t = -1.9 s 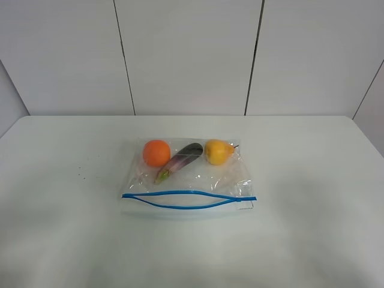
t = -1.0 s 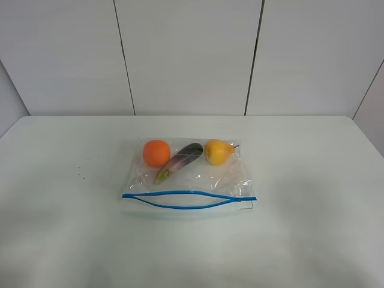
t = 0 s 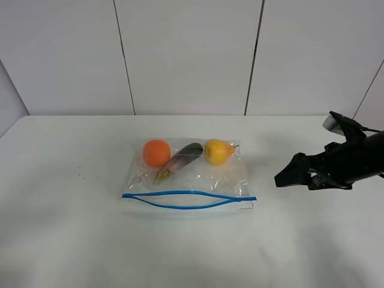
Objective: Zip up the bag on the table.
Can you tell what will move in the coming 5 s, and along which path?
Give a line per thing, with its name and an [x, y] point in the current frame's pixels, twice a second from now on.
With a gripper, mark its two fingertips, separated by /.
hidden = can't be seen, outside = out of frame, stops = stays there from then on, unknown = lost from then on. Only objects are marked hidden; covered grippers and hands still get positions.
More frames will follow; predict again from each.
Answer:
right gripper: [275, 178]/[277, 186] [265, 177]/[274, 192] [255, 177]/[269, 195] [245, 177]/[259, 195] [236, 178]/[249, 195] [233, 175]/[246, 192] [231, 172]/[243, 190] [228, 172]/[239, 189] [229, 176]/[238, 189] [232, 180]/[236, 187] [233, 182]/[235, 187]

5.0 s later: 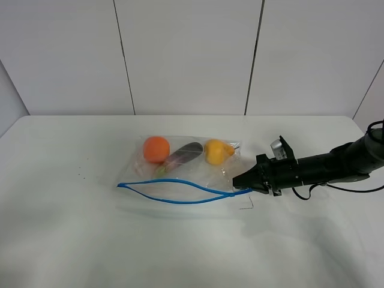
clear zip bag with blue zipper: [186, 169] [186, 168] [185, 168] [185, 167] [186, 158] [187, 151] stops
orange: [156, 149] [156, 149] [156, 149] [157, 149] [162, 147] [165, 145] [166, 145] [166, 145] hidden [166, 145] [166, 145]
yellow pear: [218, 152] [219, 153] [219, 154] [219, 155] [222, 158] [224, 159] [224, 160] [224, 160] hidden hidden hidden
left gripper: outside outside outside outside outside outside outside [150, 137]/[149, 148] [226, 145]/[225, 170] [235, 152]/[233, 174] [231, 151]/[230, 170]
right gripper: [233, 182]/[235, 187] [232, 181]/[234, 186] [231, 180]/[233, 185] [230, 179]/[232, 184] [233, 160]/[234, 166] [234, 148]/[235, 153] stops

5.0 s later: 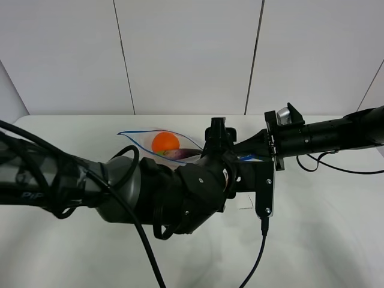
left gripper: [231, 151]/[230, 170] [231, 153]/[230, 166] [231, 158]/[231, 162] [231, 158]/[231, 161] [231, 159]/[231, 161] [231, 159]/[231, 161] [230, 159]/[230, 161] [230, 158]/[230, 161] [218, 156]/[218, 158] [202, 157]/[202, 160] [193, 154]/[193, 156]

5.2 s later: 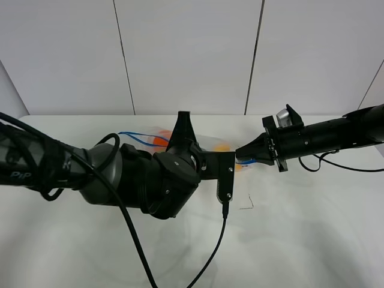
left gripper: [190, 152]/[190, 154] [173, 146]/[173, 149] [158, 140]/[158, 142] [146, 136]/[146, 139] [138, 134]/[138, 137] [132, 133]/[132, 136] [130, 133]/[130, 136] [123, 127]/[127, 145] [118, 124]/[124, 145] [113, 121]/[121, 144] [81, 124]/[86, 143]

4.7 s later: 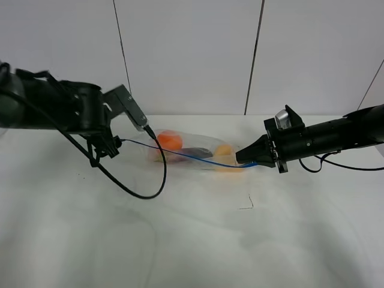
left gripper: [111, 120]/[119, 144] [57, 127]/[59, 141] [29, 140]/[27, 150] [35, 152]/[32, 163] outside outside outside outside outside outside outside

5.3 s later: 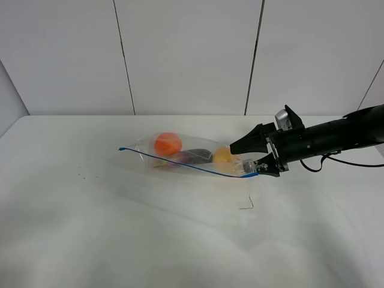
clear zip bag with blue zipper: [188, 156] [189, 163] [189, 184] stops
orange: [168, 145] [167, 148] [160, 157] stops
purple eggplant: [185, 158] [187, 160] [185, 169] stops
yellow pear: [227, 160] [227, 162] [226, 169] stops
right gripper: [230, 149]/[244, 166] [238, 155]/[260, 168] [289, 171]/[326, 169] [319, 173]/[335, 177] [337, 174]/[341, 182] outside outside outside outside outside outside

